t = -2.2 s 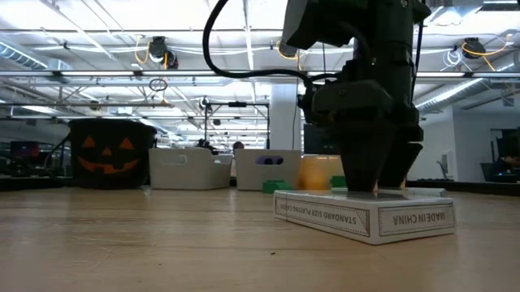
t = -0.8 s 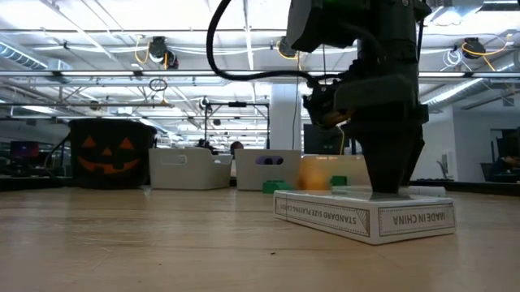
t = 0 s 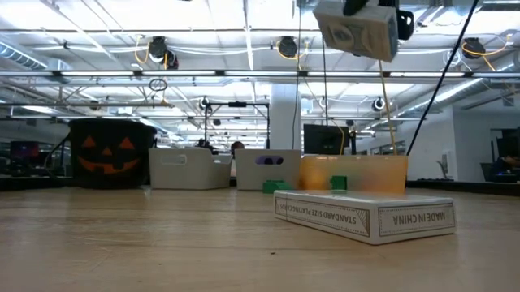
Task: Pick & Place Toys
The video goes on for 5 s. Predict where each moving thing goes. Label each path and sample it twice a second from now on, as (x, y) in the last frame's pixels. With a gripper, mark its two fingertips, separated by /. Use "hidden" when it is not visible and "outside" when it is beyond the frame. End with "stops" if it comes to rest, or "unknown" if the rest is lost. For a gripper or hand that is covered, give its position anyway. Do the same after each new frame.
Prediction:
blue and white playing card box: (356, 31) (344, 28) (345, 29) (340, 26) (327, 28) (327, 31) (324, 24) (321, 23) (286, 14) (244, 42) (201, 79)
robot's left gripper: outside (302, 15)/outside (307, 30)/outside (306, 42)/(320, 6) (306, 41)/(318, 8) (308, 32)/(313, 21) (308, 30)/(313, 16) (308, 29)/(312, 18) (285, 18)/(287, 8) (225, 40)/(228, 33) (197, 76)/(201, 72)
robot's right gripper: (346, 22)/(356, 57) (333, 15)/(341, 49) (337, 18)/(344, 52) (329, 12)/(336, 47) (319, 16)/(324, 47) (320, 20)/(324, 49) (322, 9)/(325, 48) outside/(326, 41) outside/(345, 5) outside/(343, 20) (308, 19)/(320, 57)

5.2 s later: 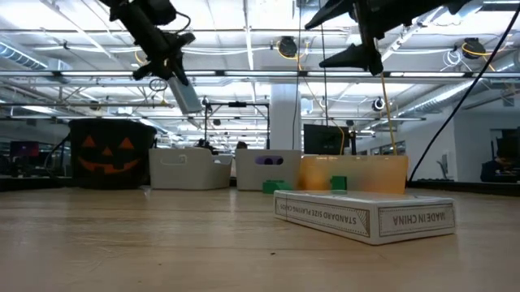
blue and white playing card box: (184, 94) (191, 108) (195, 125) (193, 144) (193, 155) (193, 160) (193, 164) stops
robot's left gripper: (186, 88)/(190, 85) (194, 102)/(199, 101) (196, 119)/(200, 118) (200, 138)/(204, 138) (199, 151)/(204, 151) (203, 152)/(208, 152) (203, 152)/(210, 152) (200, 145)/(214, 144) (216, 77)/(224, 69) (246, 11)/outside outside
robot's right gripper: (305, 28)/(319, 64) (305, 41)/(321, 72) (305, 43)/(319, 75) (306, 46)/(319, 78) (306, 47)/(319, 78) (306, 47)/(319, 79) (306, 47)/(319, 79) (306, 47)/(319, 79) (306, 46)/(319, 78) (306, 44)/(320, 79) outside/(309, 45)

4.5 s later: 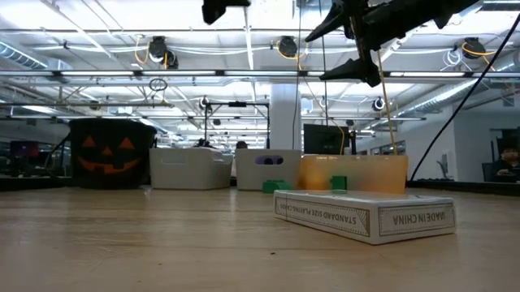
green toy block: (339, 184) (339, 184) (339, 184) (339, 184) (339, 184) (339, 184) (339, 184) (339, 184) (340, 184) (343, 181) (339, 127)
robot's left gripper: (248, 7)/outside outside outside outside outside outside outside outside outside outside outside
robot's right gripper: (306, 43)/(320, 78) outside/(308, 41) outside/(310, 7) outside outside/(297, 15) (312, 136)/(353, 143) (322, 162)/(361, 164) (332, 184)/(371, 187) (335, 184)/(361, 186) (343, 185)/(352, 186) (324, 134)/(334, 138)

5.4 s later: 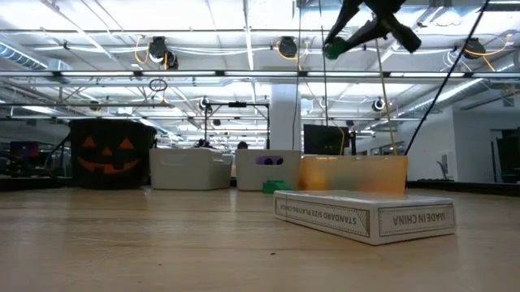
green toy block: (334, 49) (346, 79) (362, 138) (364, 157) (366, 175) (366, 180) stops
robot's left gripper: outside outside outside outside outside outside outside outside outside (259, 2)/outside (281, 35)/outside
robot's right gripper: (326, 51)/(333, 58) (340, 77)/(346, 81) (358, 136)/(364, 138) (372, 166)/(378, 168) (363, 170)/(369, 172) (362, 179)/(369, 181) (348, 163)/(361, 168) (327, 79)/(334, 94) (319, 24)/(322, 46) (319, 20)/(319, 44) (323, 20)/(322, 45)

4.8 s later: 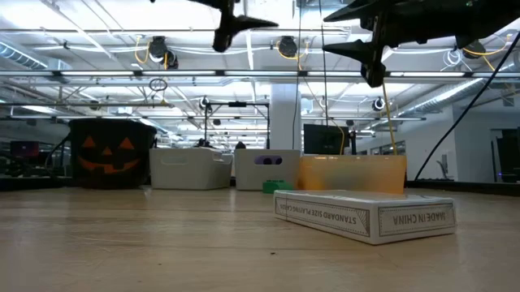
green stepped toy block: (277, 187) (277, 187) (277, 187) (277, 187) (277, 187) (277, 187) (277, 187) (277, 187) (265, 188) (254, 188) (250, 188)
robot's left gripper: (277, 23)/outside (280, 37)/outside (263, 62)/(264, 48) (283, 114)/(276, 111) (285, 140)/(274, 143) (280, 163)/(265, 168) (284, 176)/(269, 183) (283, 180)/(269, 186) (274, 192)/(257, 199) (263, 189)/(247, 192) (257, 188)/(248, 192)
robot's right gripper: (322, 23)/(322, 47) (327, 8)/(325, 34) (327, 24)/(330, 44) (327, 35)/(331, 55) (342, 33)/(348, 51) (348, 26)/(353, 44) (346, 31)/(352, 48) stops

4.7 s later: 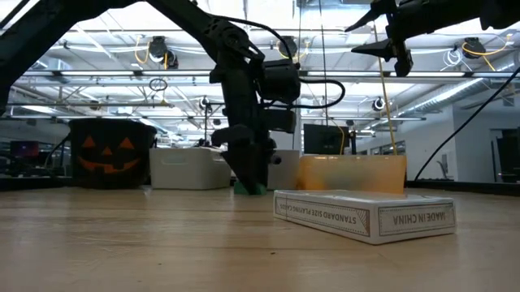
green stepped toy block: (250, 188) (249, 188) (249, 188) (255, 105) (245, 4) (258, 16) (262, 22) (262, 22) (280, 41) (304, 64) (327, 88)
robot's left gripper: (261, 189)/(250, 191) (255, 188)/(246, 192) (248, 190)/(245, 190) (260, 108)/(262, 100) (248, 4)/outside (265, 24)/(266, 16) (265, 29)/(265, 21) (265, 29)/(265, 20) (270, 28)/(270, 14) outside outside
robot's right gripper: (346, 33)/(351, 50) (346, 32)/(351, 50) (345, 31)/(350, 49) (341, 21)/(344, 41) (321, 13)/(322, 36) (282, 14)/(283, 37) (269, 13)/(269, 37) (260, 12)/(259, 30) (260, 16)/(260, 22) (272, 8)/(271, 14) (323, 78)/(325, 82)

